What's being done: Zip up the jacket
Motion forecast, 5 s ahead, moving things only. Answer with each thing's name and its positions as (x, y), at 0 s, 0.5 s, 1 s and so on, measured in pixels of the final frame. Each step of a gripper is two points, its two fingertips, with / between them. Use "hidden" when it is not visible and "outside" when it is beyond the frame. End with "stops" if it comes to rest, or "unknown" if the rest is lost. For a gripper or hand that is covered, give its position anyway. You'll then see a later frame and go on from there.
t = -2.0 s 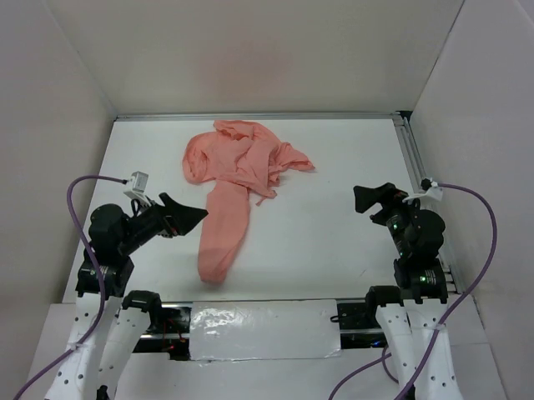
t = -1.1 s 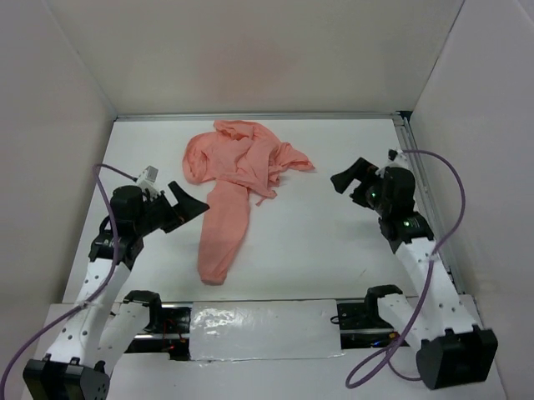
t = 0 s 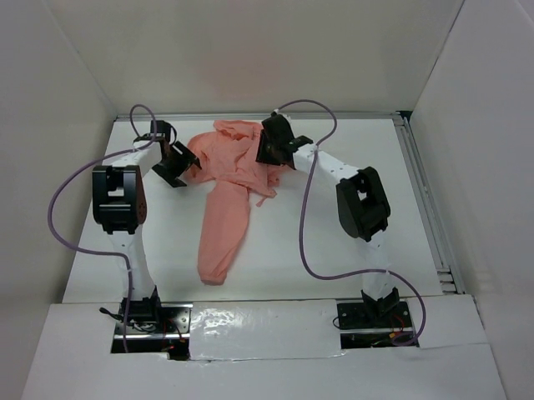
salmon pink jacket: (238, 182) (240, 181) (259, 175) (260, 181) (253, 129) (266, 159) (273, 182) stops
robot's left gripper: (186, 184)/(200, 168) (197, 171)/(197, 171) (151, 112)/(151, 112) (174, 101)/(174, 101) (166, 48)/(166, 48) (198, 177)/(198, 177) (244, 232)/(266, 234) (207, 187)/(228, 178) (156, 196)/(169, 174) (141, 201)/(150, 178) (154, 177)/(154, 177)
robot's right gripper: (257, 159)/(265, 160) (272, 157)/(272, 157) (371, 109)/(371, 109) (370, 92)/(370, 92) (368, 21)/(368, 21) (360, 159)/(360, 159) (372, 178)/(395, 198) (312, 213)/(337, 224) (309, 212)/(335, 221) (315, 205)/(339, 215) (321, 204)/(346, 215)

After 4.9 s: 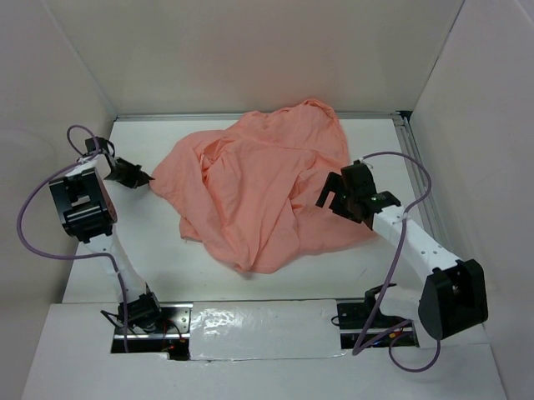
salmon pink jacket: (272, 184) (276, 187) (287, 195) (291, 199) (292, 200) (291, 200) (275, 204) (266, 208) stops
robot's left gripper: (152, 180)/(152, 180) (171, 141)/(171, 141) (307, 234)/(307, 234) (245, 223)/(269, 231) (229, 226)/(249, 223) (204, 229)/(222, 219) (205, 213)/(222, 206) (200, 221)/(216, 207) (219, 228)/(236, 219) (233, 249)/(251, 242) (241, 249)/(246, 247)
robot's right gripper: (319, 202)/(344, 213) (331, 207)/(355, 220) (345, 216)/(367, 233) (363, 216)/(383, 237) (383, 217)/(396, 241) (378, 224)/(378, 224) (316, 174)/(316, 174) (279, 249)/(300, 235) (273, 230)/(291, 228) (266, 233)/(281, 234) (263, 223)/(263, 223)

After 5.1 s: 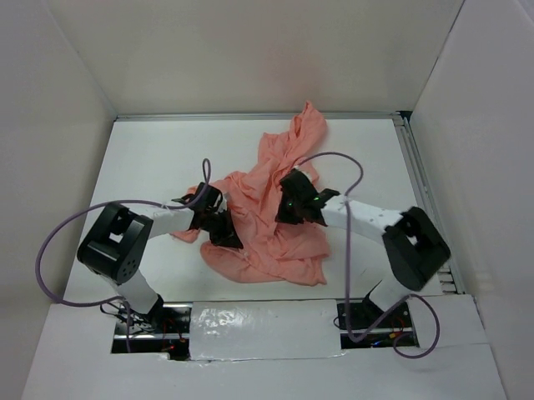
salmon pink jacket: (266, 208) (277, 204) (271, 205) (268, 205) (268, 204) (271, 198) (270, 186) (271, 186) (272, 186) (272, 186) (275, 193)
robot's left gripper: (241, 246)/(241, 246) (227, 223)/(227, 223) (193, 214)/(199, 210) (199, 221)/(218, 206) (253, 235)/(273, 231) (264, 236)/(284, 231) (260, 214)/(279, 209) (243, 216)/(262, 214) (241, 216)/(260, 214) (241, 217)/(260, 215) (260, 220)/(278, 221)
robot's right gripper: (279, 218)/(279, 218) (366, 212)/(366, 212) (308, 220)/(308, 220) (276, 246)/(301, 240) (303, 241)/(327, 246) (326, 232)/(330, 234) (325, 201)/(349, 207) (320, 206)/(344, 198) (323, 202)/(330, 198) (328, 196)/(328, 196) (317, 250)/(327, 257)

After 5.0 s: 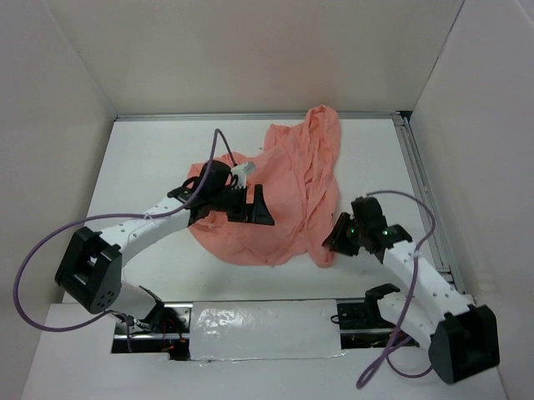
robot's left gripper: (256, 221)/(274, 222) (292, 217)/(311, 221) (301, 227)/(314, 230) (312, 224)/(312, 224) (316, 168)/(316, 168) (304, 181)/(306, 181) (283, 171)/(303, 171) (239, 232)/(259, 232) stops
robot's right gripper: (323, 243)/(330, 247) (326, 237)/(341, 245) (335, 238)/(343, 243) (333, 234)/(333, 234) (333, 242)/(333, 242) (307, 280)/(315, 283) (302, 242)/(328, 249) (313, 254)/(331, 256) (292, 267)/(307, 269) (301, 249)/(326, 258) (303, 254)/(328, 262)

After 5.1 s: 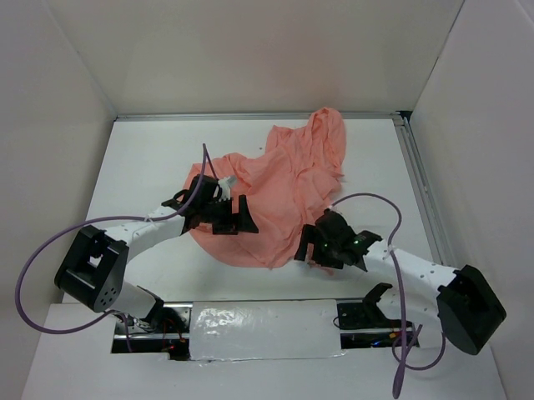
robot's left gripper: (238, 232)/(257, 230) (237, 232)/(257, 230) (236, 229)/(255, 228) (229, 236)/(249, 235) (228, 236)/(247, 235) (226, 239)/(246, 239) (227, 240)/(246, 239) (227, 240)/(246, 239) (237, 244)/(255, 247) (277, 246)/(287, 260) (293, 256)/(293, 256)
robot's right gripper: (296, 257)/(321, 264) (279, 288)/(305, 289) (303, 248)/(330, 254) (310, 253)/(338, 256) (311, 251)/(339, 255) (313, 254)/(338, 257) (307, 258)/(325, 260) (310, 257)/(310, 257) (300, 243)/(300, 243) (296, 237)/(296, 237) (295, 230)/(295, 230)

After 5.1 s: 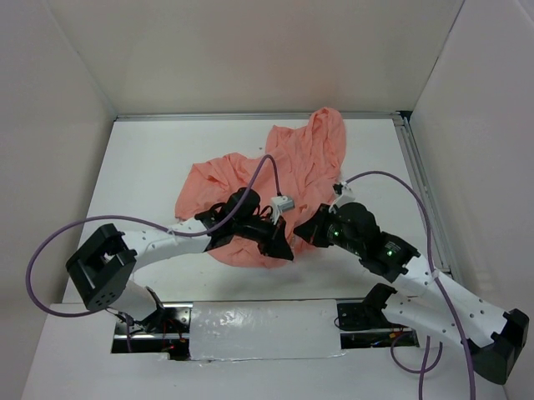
robot's left gripper: (294, 257)/(294, 257) (296, 257)/(296, 257) (264, 250)/(282, 262) (261, 245)/(275, 257) (264, 248)/(276, 259) (270, 256)/(270, 256) (282, 249)/(282, 249) (285, 253)/(285, 253) (276, 277)/(295, 286) (272, 269)/(295, 278) (275, 274)/(298, 281)
robot's right gripper: (296, 229)/(296, 229) (309, 225)/(309, 225) (319, 233)/(319, 233) (323, 236)/(323, 236) (325, 238)/(325, 238) (327, 240)/(327, 240) (321, 240)/(321, 240) (304, 243)/(304, 243) (323, 244)/(323, 244) stops

